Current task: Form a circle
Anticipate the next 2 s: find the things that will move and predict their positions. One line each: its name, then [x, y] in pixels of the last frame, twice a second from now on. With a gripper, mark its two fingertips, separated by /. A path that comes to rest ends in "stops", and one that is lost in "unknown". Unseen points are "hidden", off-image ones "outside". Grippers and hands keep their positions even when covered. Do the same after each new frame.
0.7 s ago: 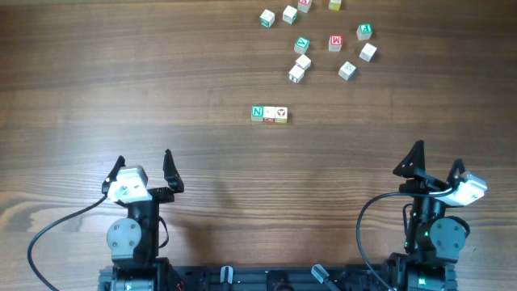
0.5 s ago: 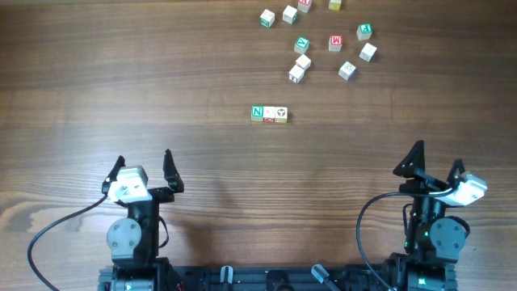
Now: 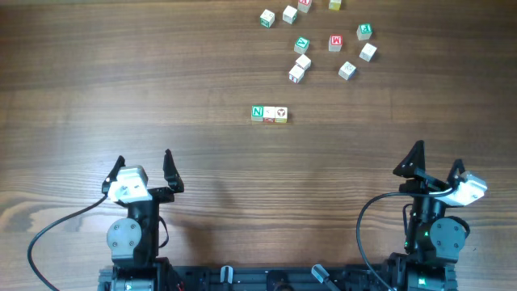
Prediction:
robot's right gripper: [420, 142]/[458, 159] [402, 141]/[440, 153] [382, 146]/[429, 147] stops

